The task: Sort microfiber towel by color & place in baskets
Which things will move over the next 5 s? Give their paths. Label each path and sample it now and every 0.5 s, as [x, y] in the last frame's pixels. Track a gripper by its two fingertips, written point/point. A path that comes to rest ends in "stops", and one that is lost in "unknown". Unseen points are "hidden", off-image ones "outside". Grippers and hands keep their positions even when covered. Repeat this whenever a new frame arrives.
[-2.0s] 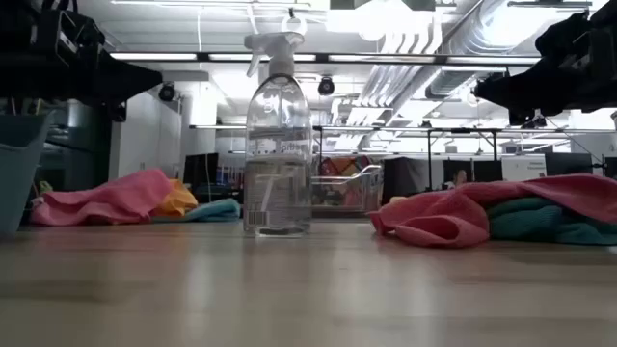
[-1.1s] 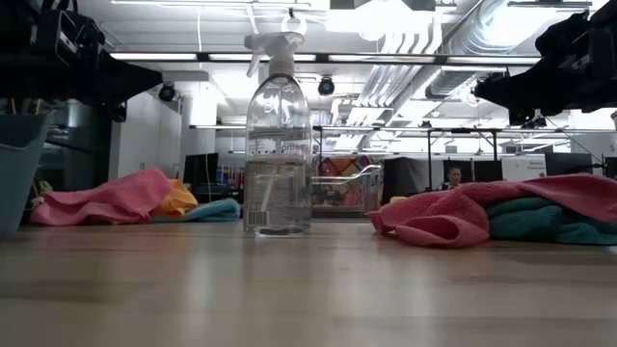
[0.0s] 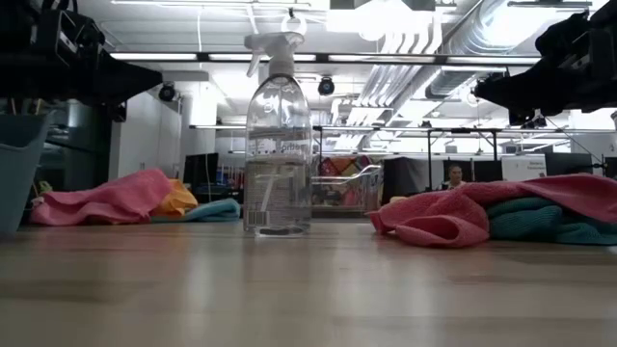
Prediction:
orange microfiber towel: [416, 207] [416, 207] [416, 207] [416, 207] [416, 207] [416, 207] [416, 207] [416, 207] [425, 189] [459, 151] [568, 76]
robot's right gripper: [475, 97]/[475, 97] [475, 97]/[475, 97] [475, 97]/[475, 97] [475, 97]/[475, 97] outside [429, 66]/[429, 66] [435, 160]/[442, 161] [433, 198]/[454, 196] [443, 201]/[445, 201] [428, 73]/[428, 73] outside

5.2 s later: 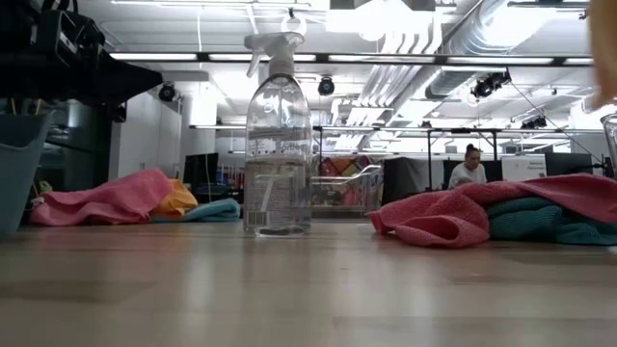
orange microfiber towel: [611, 46] [490, 34] hidden hidden hidden hidden hidden hidden hidden hidden hidden
robot's left gripper: [163, 80]/[163, 80] [163, 80]/[163, 80] [163, 80]/[163, 80] [163, 80]/[163, 80] [163, 80]/[163, 80] [163, 80]/[163, 80] [163, 80]/[163, 80] [155, 23]/[155, 23] [220, 59]/[223, 53] [218, 142]/[226, 139] [187, 168]/[194, 168]
robot's right gripper: outside outside outside outside outside outside [407, 85]/[426, 96] [361, 52]/[374, 76] [352, 40]/[364, 65] [355, 47]/[368, 70] [358, 55]/[372, 76]

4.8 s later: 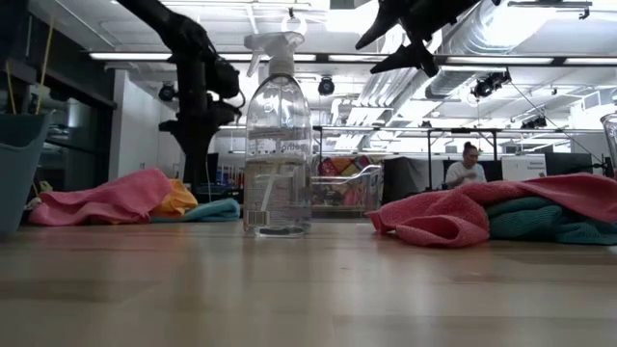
orange microfiber towel: [164, 200] [164, 200] [164, 200] [164, 200] [164, 200] [164, 201] [165, 202] [166, 200] [178, 152] [229, 92] [317, 64]
pink microfiber towel: [106, 201] [106, 201] [106, 201] [106, 201] [106, 201] [106, 201] [106, 201] [108, 201] [126, 195] [135, 200] [134, 209]
robot's left gripper: [192, 163]/[200, 162] [181, 175]/[189, 175] [171, 178]/[178, 180] [171, 178]/[178, 180] [172, 179]/[179, 180] [170, 179]/[178, 180] [165, 186]/[173, 188] [172, 182]/[173, 182] [198, 106]/[198, 106] outside outside
robot's right gripper: [357, 52]/[371, 74] [358, 57]/[373, 77] [359, 58]/[374, 77] [359, 58]/[374, 77] [359, 58]/[374, 77] [359, 58]/[374, 77] [360, 60]/[376, 78] [360, 60]/[376, 78] [350, 35]/[363, 55] outside/[347, 10] outside

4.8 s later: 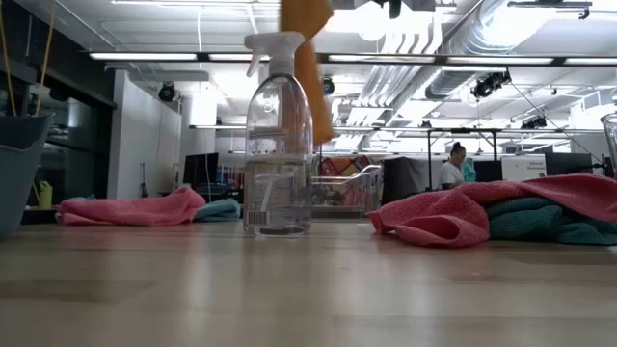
orange microfiber towel: [305, 60] [335, 69] [339, 69] [343, 69] hidden hidden hidden hidden hidden hidden hidden

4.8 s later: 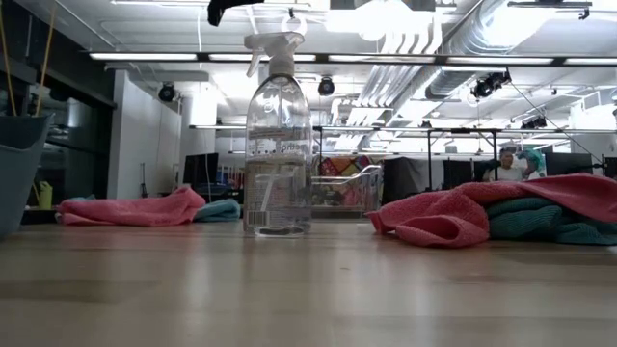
coral pink microfiber towel: [482, 209] [482, 209] [482, 209] [482, 209] [482, 209] [482, 209] [484, 204] [467, 176] [359, 111] [281, 145] [281, 185]
robot's left gripper: outside outside outside [264, 0]/outside outside outside outside outside outside outside outside
robot's right gripper: outside outside outside outside outside [510, 128]/[510, 134] [529, 194]/[540, 200] [457, 104]/[458, 105] outside [309, 46]/[309, 46] [318, 103]/[319, 103]

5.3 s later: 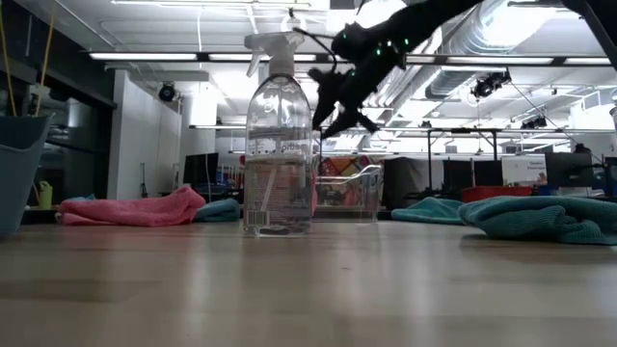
coral pink microfiber towel: [281, 185] [281, 185] [281, 185] [284, 184] [310, 160] [326, 153] [328, 168] [312, 179] [313, 192] [319, 200] [319, 200]
robot's right gripper: [311, 131]/[321, 138] [292, 163]/[310, 168] [299, 190]/[318, 191] [302, 176]/[304, 176] [328, 80]/[328, 80] [328, 132]/[328, 132] [338, 117]/[338, 117] [313, 128]/[313, 128] [331, 144]/[331, 144] [315, 181]/[315, 181] [310, 166]/[329, 173]

